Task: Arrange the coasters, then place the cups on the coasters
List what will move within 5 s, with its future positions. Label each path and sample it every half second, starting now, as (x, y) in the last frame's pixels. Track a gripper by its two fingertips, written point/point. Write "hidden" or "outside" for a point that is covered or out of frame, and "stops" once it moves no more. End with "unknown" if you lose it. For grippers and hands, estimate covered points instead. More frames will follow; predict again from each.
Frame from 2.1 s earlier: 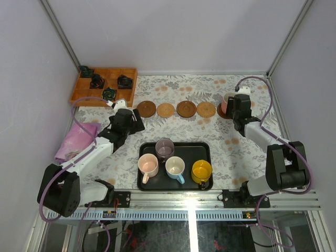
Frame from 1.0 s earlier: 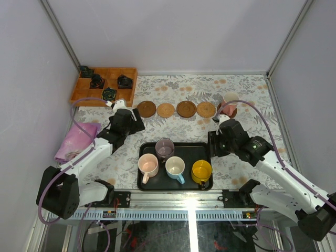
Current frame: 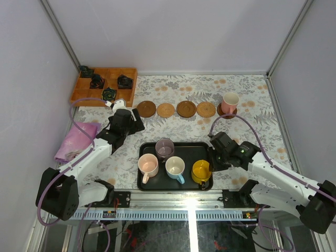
yellow cup: (202, 172) (198, 162) (196, 156) (195, 156) (195, 156) (195, 156) (196, 155) hidden (205, 105) stops
robot's right gripper: (210, 169)/(213, 169) (207, 158)/(207, 158) (200, 149)/(207, 146) (196, 155)/(212, 151) (194, 167)/(209, 162) (196, 166)/(204, 163) (199, 164)/(200, 164) (202, 154)/(204, 154) (206, 123)/(208, 122) (206, 114)/(208, 113) (208, 113)/(209, 113)

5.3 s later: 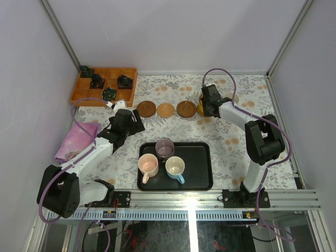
light blue cup: (175, 169) (175, 169) (175, 169) (175, 169) (175, 169) (175, 169) (175, 169) (175, 169) (176, 169) (182, 161) hidden
robot's right gripper: (208, 113)/(210, 113) (209, 114)/(210, 114) (208, 114)/(210, 114) (204, 115)/(214, 114) (206, 114)/(217, 114) (186, 149)/(201, 142) (177, 177)/(189, 164) (177, 183)/(188, 173) (182, 179)/(184, 177) (191, 175)/(192, 174) (194, 139)/(196, 138)

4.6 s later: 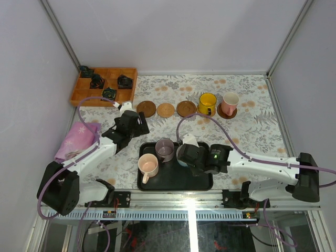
light blue cup: (186, 156) hidden hidden (188, 99) (189, 101) stops
robot's right gripper: (192, 169)/(194, 168) (193, 129)/(195, 128) (187, 107)/(189, 107) (190, 110)/(192, 110) (190, 111)/(191, 110) (189, 113)/(191, 113) (188, 112)/(190, 111) (188, 112)/(189, 111) (188, 112)/(189, 112) (185, 112)/(192, 111) (186, 118)/(197, 116)

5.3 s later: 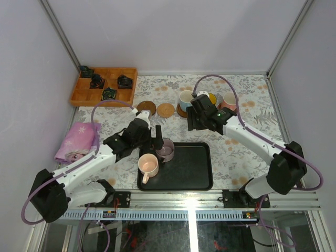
purple cup: (165, 150) (165, 150) (165, 150) (164, 146) (163, 139) (160, 119) (160, 104) (165, 104) stops
pale peach cup: (148, 166) (148, 171) (150, 175) stops
robot's left gripper: (146, 141)/(163, 142) (153, 154)/(170, 159) (155, 158)/(166, 162) (160, 160)/(162, 160) (160, 149)/(161, 149) (156, 128)/(157, 128) (160, 115)/(161, 115) (163, 112)/(165, 112) stops
robot's right gripper: (189, 126)/(200, 124) (191, 125)/(202, 124) (190, 125)/(201, 125) (189, 127)/(199, 126) (189, 129)/(200, 128) (192, 125)/(203, 124) (195, 119)/(206, 118) stops

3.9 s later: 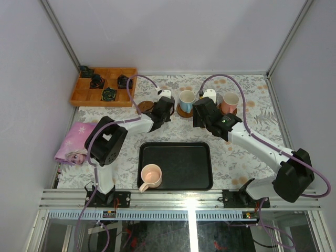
pale peach cup: (151, 176) (151, 176) (151, 176) (151, 176) (151, 176) (151, 176) (151, 176) (151, 176) (156, 172) (161, 167) (166, 157)
robot's left gripper: (163, 113)/(164, 114) (161, 112)/(162, 112) (161, 113)/(163, 113) (160, 112)/(163, 113) (155, 109)/(166, 109) (136, 120)/(154, 119) (122, 145)/(141, 140) (118, 151)/(136, 143) (116, 151)/(134, 143) (118, 151)/(136, 144) (129, 150)/(147, 147)
robot's right gripper: (196, 119)/(207, 118) (195, 120)/(206, 119) (194, 119)/(205, 118) (194, 120)/(205, 118) (194, 121)/(204, 119) (191, 121)/(202, 120) (161, 142)/(172, 133) (156, 166)/(164, 154) (157, 169)/(160, 163) (164, 159)/(167, 155) (172, 150)/(180, 142)

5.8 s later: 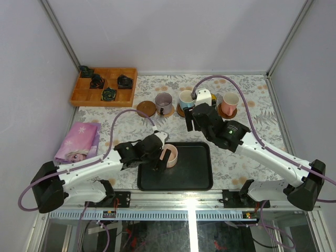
pale peach cup: (167, 156) (168, 153) (167, 146) (156, 123) (131, 103) (144, 100) (145, 101) stops
robot's left gripper: (152, 161)/(166, 168) (161, 160)/(165, 163) (162, 160)/(163, 161) (153, 134)/(154, 135) (132, 117)/(134, 116) (142, 106)/(143, 106) (143, 107)/(144, 107) (142, 111)/(143, 111) (141, 112)/(142, 112) (140, 113)/(142, 113) (142, 111)/(144, 111)
robot's right gripper: (189, 118)/(205, 114) (190, 119)/(206, 115) (191, 121)/(206, 116) (191, 119)/(206, 115) (199, 112)/(215, 110) (205, 110)/(221, 108) (204, 110)/(219, 108) (201, 111)/(217, 109) (198, 112)/(214, 110) stops

